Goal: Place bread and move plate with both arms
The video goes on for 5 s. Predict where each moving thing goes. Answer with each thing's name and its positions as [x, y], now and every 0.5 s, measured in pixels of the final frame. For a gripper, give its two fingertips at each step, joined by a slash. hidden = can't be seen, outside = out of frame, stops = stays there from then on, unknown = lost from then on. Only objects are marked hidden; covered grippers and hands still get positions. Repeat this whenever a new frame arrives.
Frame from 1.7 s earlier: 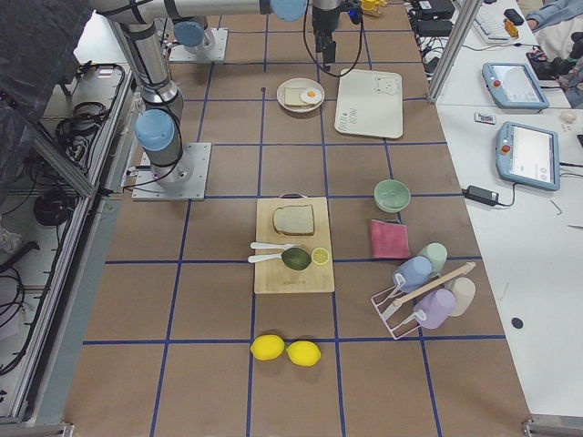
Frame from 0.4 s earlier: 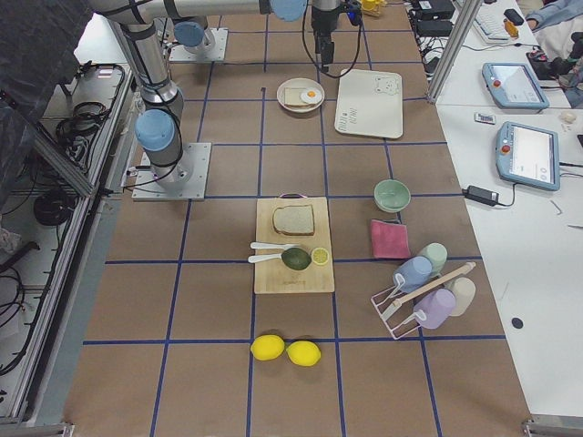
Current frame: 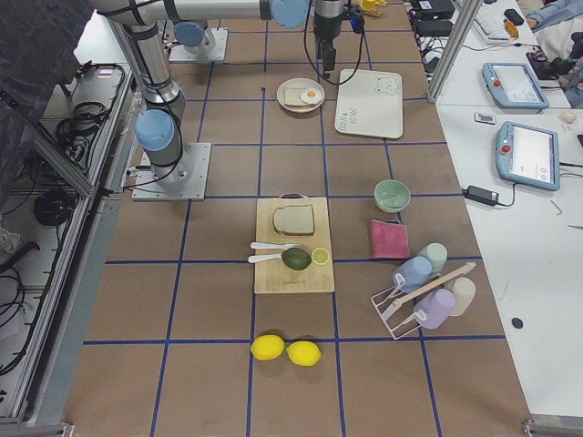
bread slice: [293, 219] [293, 219] [293, 219] [293, 219] [293, 219] [293, 219] [293, 219] [293, 219] [293, 219] [296, 213] [305, 194]
robot's right gripper: [321, 61]/[326, 78] [323, 74]/[326, 93] [323, 84]/[325, 102] [317, 116]/[316, 136] [308, 163]/[304, 184] [301, 193]/[300, 210] [296, 204]/[297, 211] [295, 208]/[295, 209] [296, 208]/[296, 209] [299, 203]/[299, 204] [308, 178]/[308, 179]

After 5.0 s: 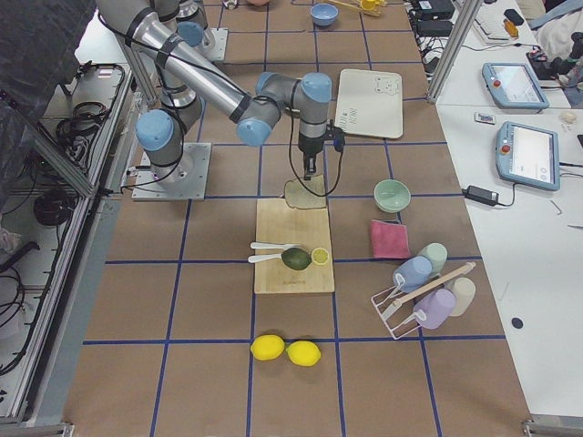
bread slice: [305, 193] [310, 146] [315, 99] [313, 86] [308, 89] [305, 90] stops
robot's left gripper: outside outside outside outside outside outside outside outside/[310, 1] [307, 3]/[306, 14] [305, 14]/[305, 25] [307, 40]/[307, 50]
robot's right gripper: [310, 174]/[310, 175] [332, 102]/[332, 103] [319, 74]/[319, 75] [309, 79]/[310, 79] [308, 80]/[308, 80] [303, 79]/[303, 79] [301, 81]/[301, 81] [301, 71]/[301, 77] [314, 61]/[315, 75] [333, 62]/[339, 80] [330, 50]/[335, 69]

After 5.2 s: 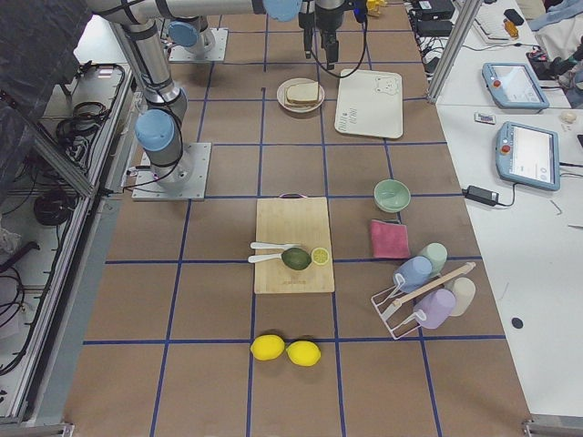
bread slice: [302, 93] [302, 93] [302, 93] [302, 93] [307, 90] [314, 84] [322, 78] [337, 82] [357, 90] [375, 97] [375, 97]
round cream plate: [301, 95] [301, 95] [301, 95] [301, 95] [304, 91] [311, 85] [318, 79] [333, 83] [352, 91] [369, 98] [369, 98]
robot's left gripper: [309, 47]/[308, 57] [308, 63]/[306, 73] [305, 69]/[303, 79] [303, 76]/[301, 84] [304, 81]/[304, 82] [311, 72]/[311, 73] [323, 63]/[323, 63] [351, 63]/[352, 64] [366, 76]/[366, 76] [369, 73]/[371, 76] [365, 39]/[370, 46]
robot's right gripper: [326, 49]/[331, 69] [318, 51]/[322, 71] stops

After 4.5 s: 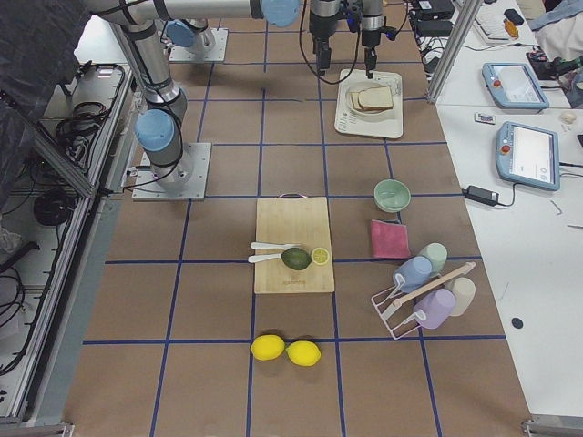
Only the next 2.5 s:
robot's left gripper: [369, 75]/[370, 78] [365, 42]/[370, 49] [349, 8]/[355, 16] outside outside outside

